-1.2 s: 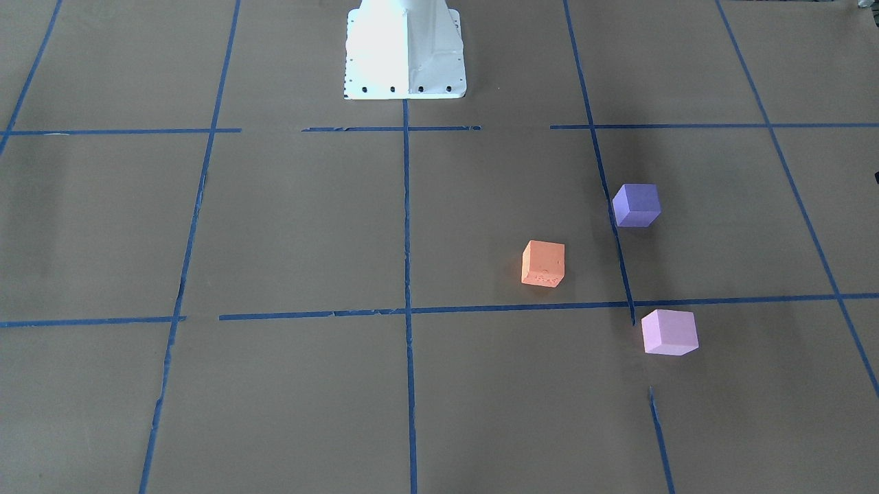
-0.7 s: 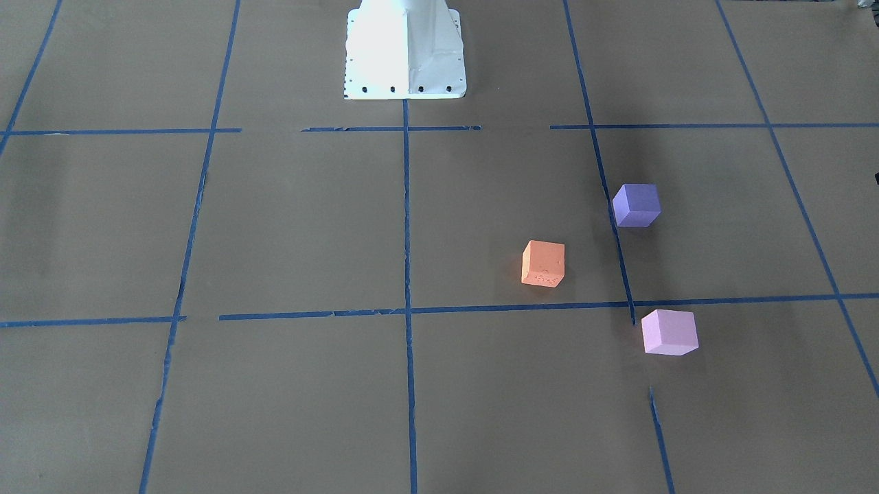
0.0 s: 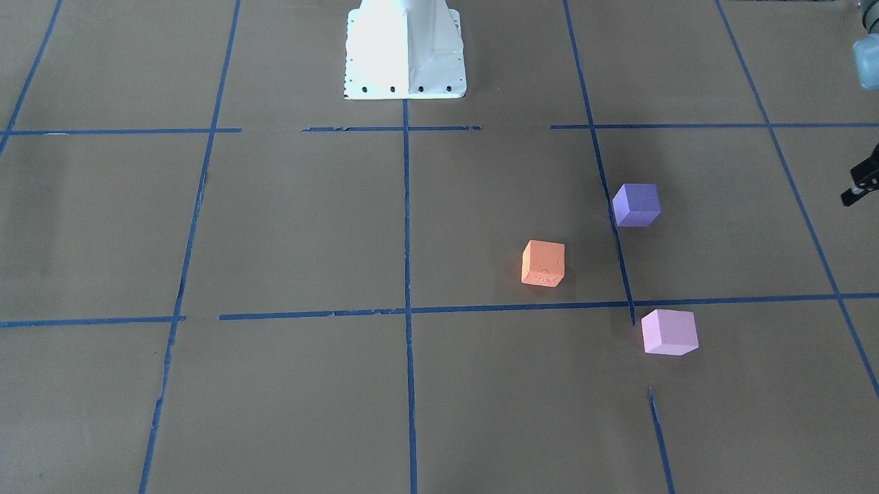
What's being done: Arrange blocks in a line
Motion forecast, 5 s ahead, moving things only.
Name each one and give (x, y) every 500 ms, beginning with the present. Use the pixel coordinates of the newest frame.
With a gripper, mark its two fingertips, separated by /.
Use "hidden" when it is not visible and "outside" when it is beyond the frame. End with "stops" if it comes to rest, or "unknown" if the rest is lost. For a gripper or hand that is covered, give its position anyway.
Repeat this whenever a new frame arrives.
orange cube: (544, 263) (544, 263) (544, 263) (544, 264) (544, 264) (544, 265) (581, 266) (619, 264) (654, 261) stops
robot's left gripper: outside/(840, 207) (724, 256)/(670, 248) (598, 256)/(547, 253) (577, 254)/(528, 252) (572, 263)/(525, 261) (561, 261)/(519, 259) (573, 264)/(544, 262) (653, 256)/(625, 257) (663, 254)/(635, 256) (680, 254)/(635, 256) (745, 265)/(694, 268)

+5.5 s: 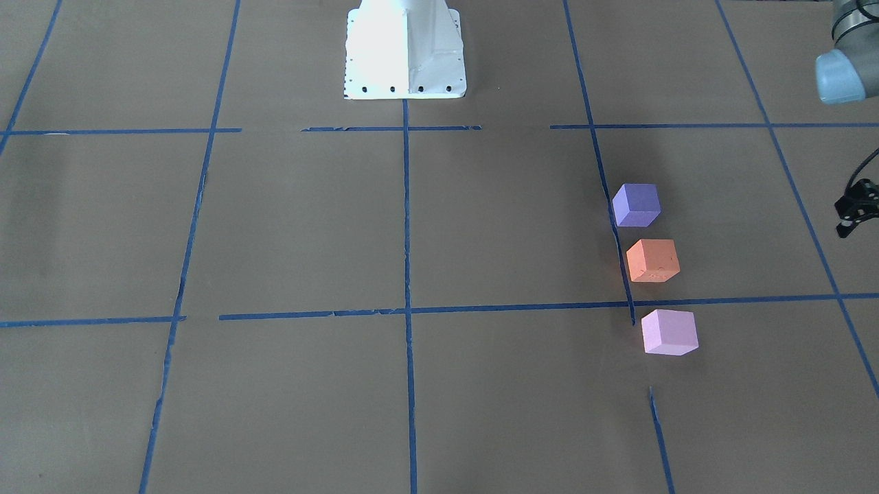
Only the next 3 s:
robot's left gripper: outside/(838, 239) outside outside stops

